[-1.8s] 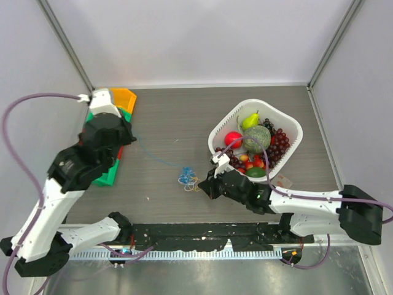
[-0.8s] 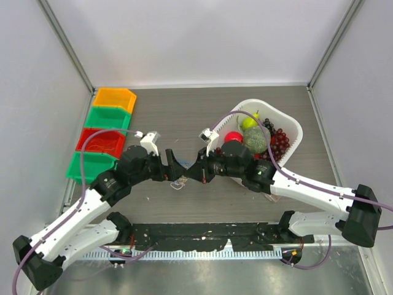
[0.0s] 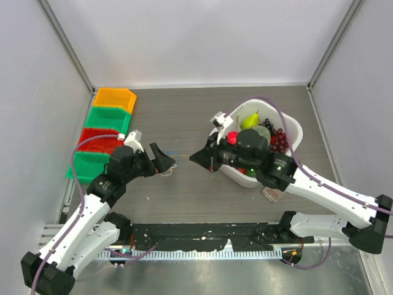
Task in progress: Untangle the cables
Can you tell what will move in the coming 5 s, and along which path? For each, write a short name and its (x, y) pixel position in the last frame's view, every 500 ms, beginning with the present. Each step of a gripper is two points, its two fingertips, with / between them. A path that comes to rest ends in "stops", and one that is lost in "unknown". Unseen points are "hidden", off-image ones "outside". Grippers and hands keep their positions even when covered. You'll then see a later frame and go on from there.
blue cable: (165, 159) (197, 190) (194, 183) (189, 182) (195, 187) (194, 188) (194, 189) (194, 189) (194, 187) (189, 177) (178, 163)
blue cable: (164, 160) (196, 193) (193, 185) (187, 183) (193, 190) (193, 193) (194, 194) (194, 194) (194, 191) (190, 179) (173, 168)
blue cable: (164, 161) (196, 193) (193, 186) (187, 183) (193, 191) (193, 193) (194, 194) (194, 195) (195, 192) (190, 180) (173, 169)
white cable: (166, 170) (196, 196) (189, 186) (184, 184) (191, 192) (191, 195) (192, 197) (193, 197) (194, 195) (190, 183) (172, 169)
orange cable: (173, 161) (196, 190) (190, 181) (185, 178) (195, 190) (197, 200) (196, 207) (199, 208) (196, 208) (190, 200) (174, 179)
robot's left gripper: (159, 165)/(175, 161) (153, 165)/(169, 161) (171, 185)/(184, 178) (182, 182)/(189, 178) (164, 174)/(174, 168) (180, 193)/(187, 190) (180, 198)/(186, 196) (186, 200)/(190, 198) (185, 193)/(191, 191) (189, 192)/(192, 191) (168, 172)/(168, 172)
robot's right gripper: (191, 157)/(191, 157) (189, 168)/(189, 168) (188, 163)/(188, 163) (186, 154)/(186, 154) (199, 176)/(199, 175) (205, 185)/(211, 181) (195, 186)/(201, 182) (195, 193)/(199, 191) (197, 191)/(197, 191) (192, 186)/(192, 186) (189, 163)/(189, 163)

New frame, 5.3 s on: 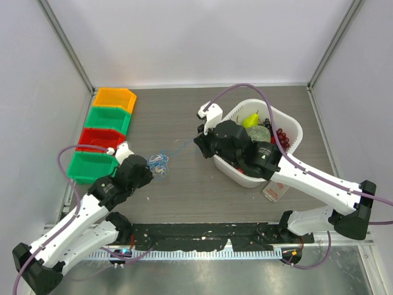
blue cable: (170, 157) (170, 134) (183, 130) (180, 128) (169, 94) (197, 94) (171, 119) (169, 124) (166, 139) (166, 149) (166, 160)
blue cable: (159, 165) (158, 156) (184, 148) (184, 143) (175, 155) (175, 156) (173, 153) stops
blue cable: (159, 167) (159, 157) (185, 150) (184, 145) (176, 156) (175, 157) (173, 154) stops
white cable: (158, 164) (155, 154) (182, 145) (182, 141) (170, 157) (169, 162) stops
orange cable: (161, 166) (166, 151) (187, 147) (190, 150) (175, 169) stops
robot's left gripper: (150, 172)/(150, 172) (151, 169)/(151, 169) (142, 176)/(158, 169) (156, 148)/(175, 145) (160, 141)/(178, 138) (158, 155)/(177, 151) (150, 132)/(164, 131) (138, 135)/(155, 134) (164, 134)/(177, 141) (166, 137)/(166, 137) (159, 129)/(159, 129)
robot's right gripper: (196, 139)/(196, 139) (187, 96)/(188, 96) (179, 65)/(179, 65) (164, 73)/(164, 73) (168, 47)/(168, 47) (185, 13)/(185, 13) (165, 84)/(165, 84) (161, 87)/(161, 87) (166, 91)/(166, 91) (179, 116)/(179, 116) (189, 168)/(189, 168)

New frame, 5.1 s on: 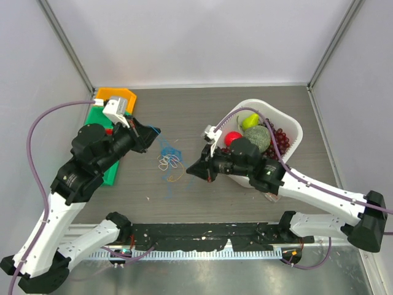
blue cable: (166, 161) (163, 162) (156, 158) (157, 152) (157, 145) (157, 132) (169, 138) (178, 153) (180, 156) (157, 136) hidden
robot's left gripper: (159, 128)/(159, 128) (157, 125)/(157, 125) (147, 125)/(147, 125) (147, 126)/(147, 126) (145, 128)/(145, 129) (154, 141)/(154, 141) (142, 151)/(159, 155) (163, 134)/(176, 135) (173, 140)/(178, 140) (152, 126)/(152, 126) (108, 108)/(108, 108)
robot's right gripper: (187, 171)/(187, 171) (186, 183)/(193, 176) (176, 159)/(190, 145) (152, 159)/(163, 143) (155, 140)/(155, 140) (156, 122)/(156, 122) (168, 119)/(168, 119) (173, 135)/(173, 135) (172, 139)/(172, 139) (173, 143)/(185, 130) (199, 145)/(214, 136)

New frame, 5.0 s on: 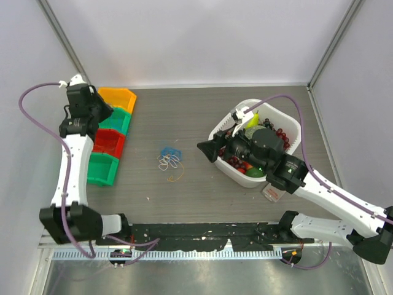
blue cable: (171, 153) (171, 153) (171, 153) (171, 153) (171, 153) (170, 153) (161, 149) (151, 147) (147, 144) (149, 147) (145, 148)
blue cable: (171, 154) (171, 154) (171, 154) (171, 154) (171, 154) (170, 154) (167, 149) (161, 144) (162, 138) (176, 149) (187, 162)
white cable: (168, 162) (168, 162) (168, 162) (168, 162) (168, 162) (168, 162) (164, 159) (159, 157) (164, 152) (182, 162) (184, 172)
orange cable: (176, 172) (176, 172) (176, 172) (176, 172) (176, 172) (176, 172) (172, 166) (161, 156) (158, 143) (166, 157) (169, 163)
robot's left gripper: (110, 108)/(110, 108) (105, 108)/(105, 108) (101, 114)/(101, 114) (92, 124)/(101, 109) (138, 140)/(152, 130) (158, 146)/(169, 141) (164, 141)/(164, 141) (156, 129)/(156, 129) (155, 125)/(155, 125) (164, 127)/(164, 126) (138, 143)/(156, 135)
robot's right gripper: (198, 144)/(213, 135) (200, 154)/(214, 145) (198, 155)/(212, 147) (194, 161)/(208, 153) (176, 161)/(187, 156) (172, 160)/(182, 156) (173, 161)/(182, 157) (164, 160)/(174, 155) (167, 147)/(168, 147) (187, 149)/(194, 146) (183, 145)/(193, 141)

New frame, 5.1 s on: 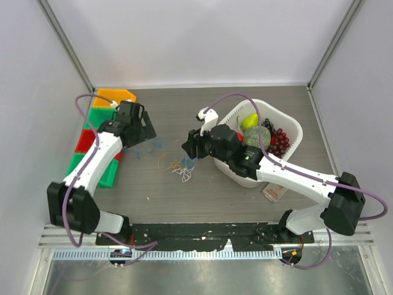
blue cable: (145, 148) (150, 146) (158, 139) (161, 133) (161, 133) (161, 133) (162, 128) (159, 125) (155, 125) (152, 126) (150, 129)
robot's left gripper: (134, 144)/(153, 136) (143, 152)/(143, 152) (151, 136)/(151, 136) (155, 130)/(155, 130) (156, 130)/(156, 130) (155, 130)/(156, 130) (153, 126)/(153, 126) (132, 116)/(132, 116) (139, 114)/(139, 114) (142, 115)/(142, 115) (143, 116)/(143, 116)
robot's right gripper: (183, 146)/(193, 141) (182, 147)/(191, 142) (173, 135)/(182, 131) (174, 127)/(183, 125) (177, 124)/(184, 122) (170, 130)/(176, 128) (180, 124)/(180, 124) (195, 125)/(195, 125) (192, 125)/(204, 119) (165, 136)/(170, 122) (156, 146)/(158, 137)

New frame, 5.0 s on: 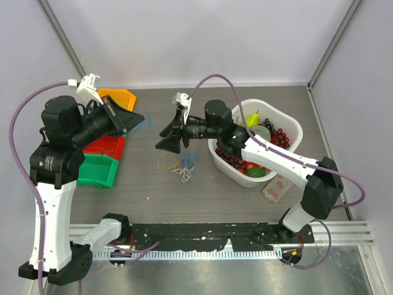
blue cable: (149, 127) (158, 150) (161, 151) (166, 143) (166, 144) (165, 149) (166, 146) (163, 146) (136, 134) (110, 129) (99, 107)
robot's left gripper: (143, 116)/(143, 116) (156, 124)/(156, 124) (160, 135)/(160, 135) (161, 136)/(161, 136) (161, 133)/(163, 134) (161, 134)/(164, 136) (161, 133)/(166, 136) (164, 136)/(164, 136) (136, 121)/(136, 121) (108, 113)/(108, 113) (94, 90)/(94, 90)
robot's right gripper: (156, 146)/(159, 135) (153, 152)/(153, 152) (155, 134)/(155, 134) (166, 129)/(166, 129) (164, 129)/(164, 129) (162, 129)/(162, 129) (162, 127)/(162, 127) (159, 129)/(159, 129) (182, 122)/(192, 120) (201, 137)/(214, 134) (201, 142)/(214, 138)

